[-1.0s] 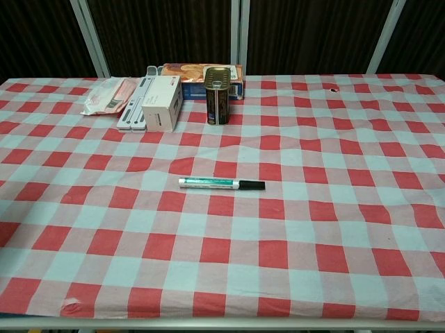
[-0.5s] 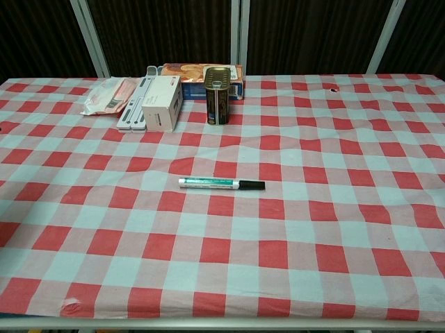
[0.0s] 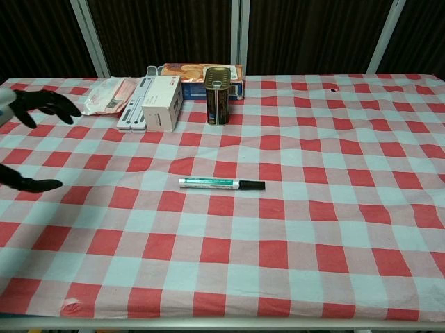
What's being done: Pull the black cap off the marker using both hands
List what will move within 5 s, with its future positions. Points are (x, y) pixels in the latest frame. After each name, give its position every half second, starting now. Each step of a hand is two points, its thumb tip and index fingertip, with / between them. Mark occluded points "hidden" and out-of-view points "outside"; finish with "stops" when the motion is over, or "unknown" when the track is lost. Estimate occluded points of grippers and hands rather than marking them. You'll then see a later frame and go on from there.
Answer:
green and white marker body: (215, 183) (215, 183) (215, 183) (215, 183) (215, 183) (216, 183) (229, 171) (250, 161) (258, 158) (262, 157) (261, 157)
black marker cap: (252, 185) (252, 185) (252, 185) (252, 185) (252, 185) (253, 184) (268, 168) (291, 157) (300, 154) (305, 152) (304, 152)
left robot hand: (61, 184)/(79, 114) (168, 173)/(176, 148) (204, 189)/(209, 173) (203, 189)/(210, 173) (197, 194)/(204, 177) (199, 191)/(204, 178) (215, 181)/(218, 167) (236, 171)/(238, 157) (243, 169)/(245, 155) (248, 168)/(248, 154) (247, 168)/(248, 154)
right robot hand: outside outside outside outside outside outside outside (362, 173)/(346, 127) (323, 162)/(312, 129) (314, 159)/(307, 135) (305, 163)/(300, 142)

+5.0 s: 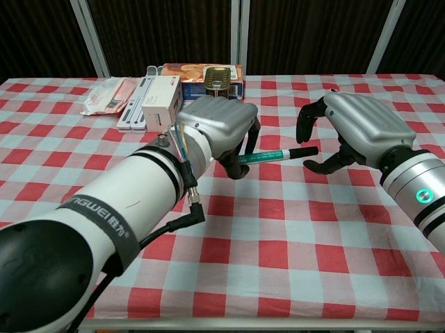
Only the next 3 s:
green and white marker body: (261, 157) (261, 157) (261, 155) (255, 154) (234, 154) (213, 170) (205, 177)
black marker cap: (304, 152) (303, 151) (303, 150) (304, 150) (314, 151) (323, 176) (327, 185)
left robot hand: (247, 168)/(248, 154) (247, 168)/(248, 154) (247, 166)/(248, 152) (240, 165)/(241, 151) (220, 163)/(222, 149) (198, 173)/(203, 153) (171, 155)/(178, 122)
right robot hand: (305, 163)/(300, 142) (296, 159)/(292, 142) (297, 156)/(294, 144) (299, 156)/(301, 146) (310, 155)/(314, 143) (316, 174)/(315, 149) (345, 176)/(337, 130)

